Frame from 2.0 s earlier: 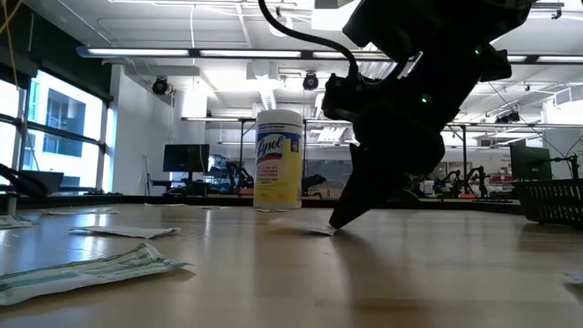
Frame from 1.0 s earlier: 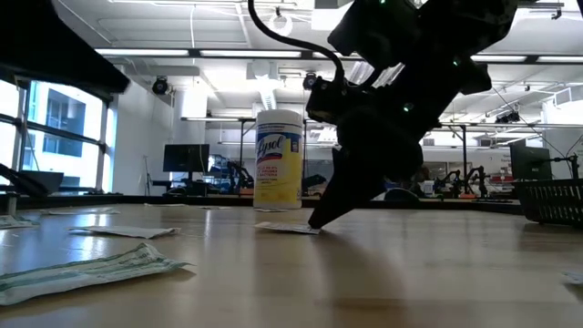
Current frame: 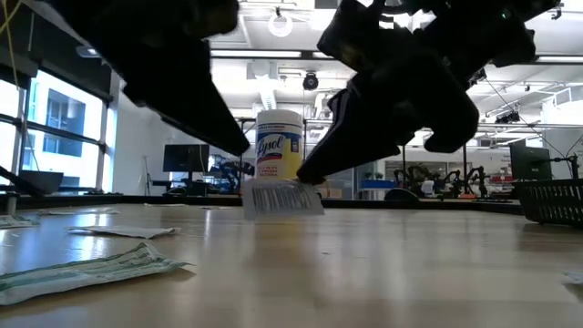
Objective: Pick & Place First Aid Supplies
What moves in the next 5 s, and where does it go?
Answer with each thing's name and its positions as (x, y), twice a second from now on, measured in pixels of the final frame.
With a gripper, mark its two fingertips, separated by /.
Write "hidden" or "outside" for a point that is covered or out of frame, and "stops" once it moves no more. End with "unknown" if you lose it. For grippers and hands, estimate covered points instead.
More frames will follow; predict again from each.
white packet with barcode: (282, 199) (265, 180) (237, 157) (122, 90) hidden hidden hidden hidden hidden hidden hidden
robot's left gripper: (244, 153)/(247, 152) (270, 177)/(274, 169) (264, 192)/(263, 191) (125, 145)/(124, 145) outside outside outside outside outside outside outside
robot's right gripper: (299, 175)/(299, 175) (290, 160)/(290, 160) (272, 126)/(272, 126) (245, 48)/(248, 57) outside outside/(253, 2) outside outside outside (365, 34)/(361, 47) (555, 109)/(544, 117)

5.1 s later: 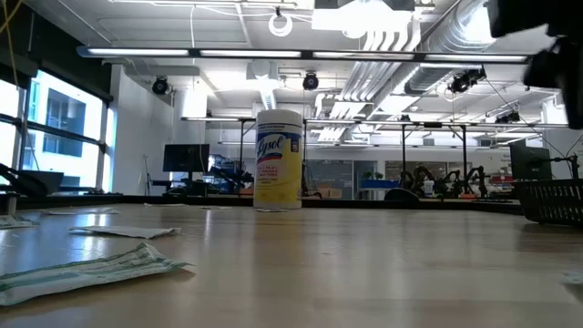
small white packet: hidden hidden hidden (579, 241) (539, 237) (534, 237) (484, 235) (415, 229) (401, 228) (392, 226) (394, 226)
robot's right gripper: outside/(581, 127) outside outside outside (471, 220)/(466, 217) (526, 218)/(513, 215) (449, 236)/(441, 232) (393, 201)/(388, 198) (372, 202)/(369, 200) (371, 231)/(368, 229) (365, 218)/(363, 217)

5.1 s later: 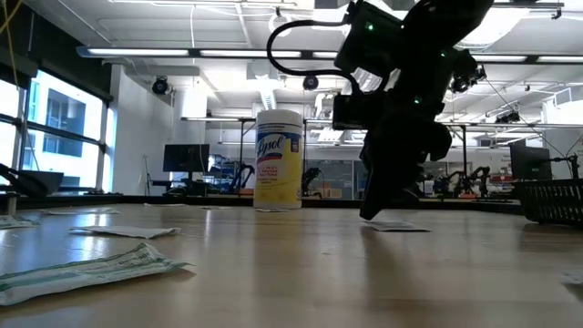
small white packet: (395, 226) (391, 225) (389, 214) (351, 151) (306, 67) (306, 77) (298, 83) (292, 87) hidden hidden hidden
robot's left gripper: outside outside outside (118, 120)/(115, 105) (237, 112)/(252, 87) (293, 95)/(309, 61) (305, 87)/(308, 82) (274, 79)/(275, 78) outside outside outside
robot's right gripper: (364, 218)/(363, 217) (374, 238)/(371, 237) (379, 244)/(379, 244) (324, 160)/(324, 160) (284, 56)/(284, 55) (292, 63)/(292, 63) (292, 49)/(292, 49) outside/(298, 1) outside outside/(297, 1) outside/(292, 10)

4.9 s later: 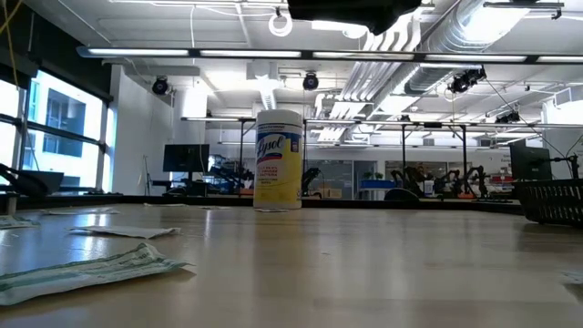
white packet with dark label: hidden hidden hidden hidden hidden hidden hidden (570, 252) (422, 231) (422, 231) (416, 228)
robot's left gripper: outside outside outside outside (129, 11)/(129, 3) (135, 17)/(136, 11) (132, 19)/(134, 12) (134, 17)/(135, 10) (137, 34)/(138, 30) stops
robot's right gripper: outside/(292, 10) outside/(290, 1) (350, 21)/(333, 44) outside outside outside outside (581, 251)/(578, 257) (383, 195)/(381, 196) (389, 217)/(384, 215) (388, 218)/(382, 215)

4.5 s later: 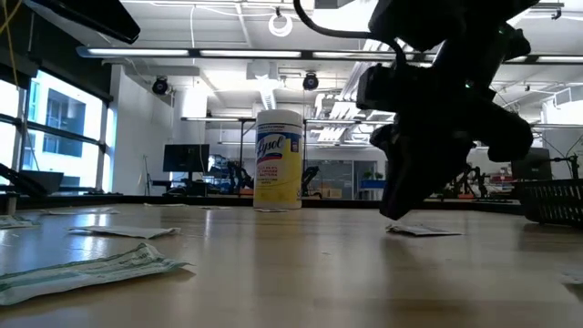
white packet with dark label: (422, 231) (416, 228) (410, 226) (394, 205) (372, 171) (350, 137) (333, 122) (298, 119) (232, 114) hidden hidden
robot's left gripper: (137, 39)/(139, 35) (138, 38)/(140, 34) (138, 39)/(139, 34) (148, 40)/(151, 35) (207, 84)/(217, 81) (280, 138)/(297, 132) (313, 132)/(332, 120) (317, 124)/(325, 121) (276, 136)/(276, 136) (22, 61)/(21, 60) outside
robot's right gripper: (389, 217)/(384, 215) (388, 218)/(382, 215) (385, 239)/(379, 236) (375, 233)/(374, 233) (321, 137)/(321, 137) (325, 88)/(325, 88) (327, 90)/(327, 90) (323, 83)/(323, 83) (321, 81)/(321, 81) (315, 81)/(315, 83) (304, 91)/(305, 93)

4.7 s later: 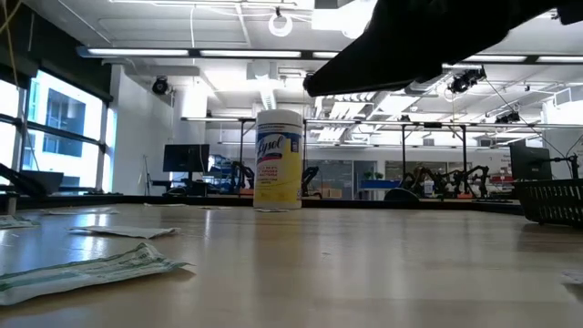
robot's left gripper: outside outside outside outside outside outside (186, 58)/(199, 66) (172, 124)/(189, 131) (203, 175)/(230, 170) (309, 130)/(336, 106) (317, 123)/(343, 98)
robot's right gripper: (309, 86)/(310, 88) (304, 92)/(305, 93) (304, 92)/(305, 93) (304, 92)/(305, 93) (304, 92)/(305, 93) (304, 92)/(305, 93) (303, 91)/(303, 91) (303, 91)/(304, 92) (303, 91)/(304, 92) (304, 92)/(304, 93) (310, 104)/(311, 105)

